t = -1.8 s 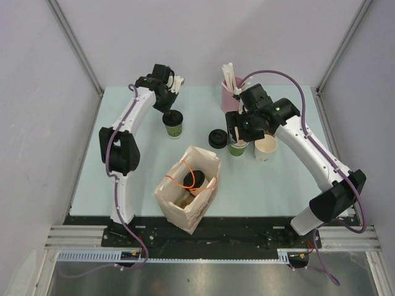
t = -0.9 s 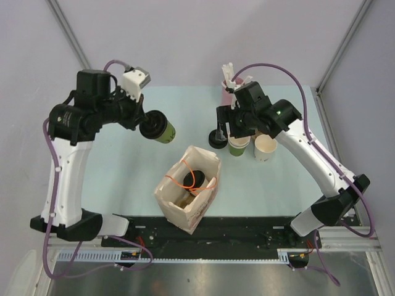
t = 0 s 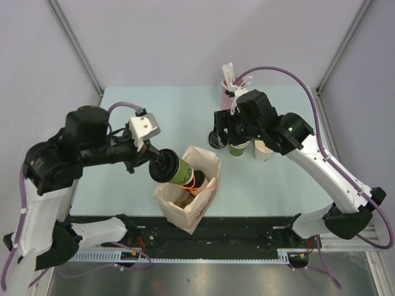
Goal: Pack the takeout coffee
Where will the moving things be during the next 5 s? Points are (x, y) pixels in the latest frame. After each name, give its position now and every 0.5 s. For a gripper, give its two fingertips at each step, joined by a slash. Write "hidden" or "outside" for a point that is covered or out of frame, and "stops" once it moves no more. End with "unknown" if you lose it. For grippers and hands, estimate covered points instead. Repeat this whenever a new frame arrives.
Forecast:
green cup with black lid: (171, 167) (175, 160) (164, 175) (170, 179) (172, 181) (177, 185) (177, 191) (178, 197) hidden hidden (176, 203)
robot's left gripper: (161, 153)/(161, 153) (164, 146)/(164, 146) (153, 159)/(153, 159) (161, 165)/(161, 165) (168, 167)/(168, 167) (176, 169)/(176, 169) (177, 177)/(177, 177) (178, 185)/(178, 185) (181, 192)/(181, 192) (184, 193)/(184, 194) (185, 181)/(187, 194)
robot's right gripper: (212, 140)/(229, 135) (212, 142)/(230, 138) (210, 148)/(227, 144) (210, 152)/(227, 148) (207, 153)/(223, 148) (202, 156)/(215, 151) (204, 155)/(216, 150) (201, 157)/(213, 152) (202, 160)/(213, 155) (202, 158)/(214, 153) (204, 157)/(215, 152)

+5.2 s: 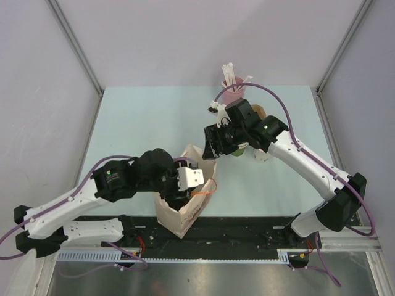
green cup with black lid: (176, 203) (175, 203) (174, 204) (173, 204) (173, 204) (173, 204) (173, 204) (172, 202) (165, 190) (158, 179) (157, 176)
paper bag with orange handles: (185, 191) (184, 190) (182, 190) (181, 189) (181, 189) (181, 189) (181, 189) (178, 187) (168, 176) (157, 164) (155, 162)
white cup with black lid: hidden hidden hidden (189, 183) (189, 183) (189, 183) (189, 183) (187, 181) (175, 170) (162, 159) (159, 158)
robot's left gripper: (183, 177)/(185, 192) (180, 168)/(185, 187) (178, 151)/(188, 178) (169, 136)/(183, 160) (157, 123)/(176, 142) (163, 138)/(179, 157) (169, 145)/(181, 160) (179, 154)/(179, 154) (159, 140)/(159, 140) (148, 134)/(148, 134) (144, 134)/(144, 134)
robot's right gripper: (204, 157)/(216, 152) (201, 160)/(213, 154) (197, 157)/(210, 149) (197, 152)/(214, 142) (198, 135)/(217, 127) (202, 137)/(221, 130) (207, 144)/(227, 138) (212, 140)/(232, 135) (233, 98)/(252, 102) (246, 82)/(259, 87) (244, 84)/(251, 87)

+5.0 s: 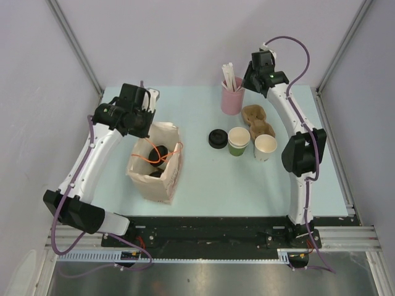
white wrapped straw: (239, 87) (239, 87) (239, 87) (239, 87) (239, 87) (239, 87) (239, 86) (239, 86) (239, 86) (235, 73) (223, 62)
robot's left gripper: (145, 134)/(145, 134) (141, 137)/(141, 137) (137, 135)/(143, 136) (133, 129)/(149, 133) (131, 126)/(149, 130) (130, 126)/(148, 130) (130, 125)/(148, 130) (129, 125)/(148, 130) (129, 125)/(149, 130) (127, 124)/(148, 129) (117, 122)/(139, 126)
robot's right gripper: (244, 84)/(251, 86) (245, 81)/(249, 83) (247, 84)/(250, 85) (249, 88)/(250, 88) (248, 85)/(248, 85) (244, 79)/(253, 81) (247, 78)/(255, 81) (249, 81)/(251, 81) (249, 81)/(249, 81) (255, 58)/(255, 58) (237, 48)/(237, 48)

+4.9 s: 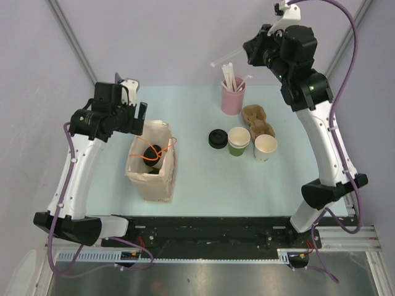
white wrapped straw: (230, 56) (174, 106) (163, 122) (157, 129) (156, 138) stops
white wrapped straw: (239, 89) hidden (239, 89) (239, 89) (239, 89) (239, 89) (238, 88) (236, 86) (236, 81) (236, 49) (203, 92)
robot's left gripper: (119, 122)/(140, 127) (108, 122)/(130, 125) (106, 122)/(128, 125) (107, 122)/(129, 125) (108, 122)/(130, 125) (108, 123)/(130, 125) (107, 124)/(129, 127) (107, 124)/(129, 127) (107, 124)/(129, 127) (106, 124)/(128, 127) (103, 126)/(125, 129)
robot's right gripper: (245, 44)/(245, 44) (189, 94)/(189, 94) (173, 106)/(173, 106) (163, 107)/(163, 107) (156, 101)/(171, 94) (238, 72)/(255, 77) (240, 86)/(250, 89) (242, 88)/(245, 89) (243, 88)/(243, 88) (251, 53)/(251, 53) (212, 86)/(212, 86)

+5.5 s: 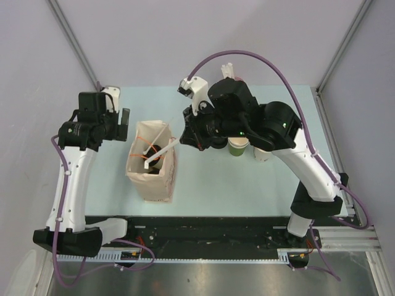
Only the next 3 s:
white wrapped straw: (164, 151) (158, 157) (159, 163) (231, 112) stops
robot's left gripper: (99, 129)/(122, 132) (99, 131)/(122, 134) (99, 131)/(122, 135) (97, 132)/(121, 135) (107, 146)/(130, 145) (113, 143)/(135, 143) (116, 139)/(138, 139)
robot's right gripper: (181, 140)/(181, 140) (168, 146)/(168, 146) (152, 155)/(167, 135) (212, 90)/(236, 89) (293, 131)/(317, 141) (293, 136)/(315, 147) (294, 139)/(315, 150)

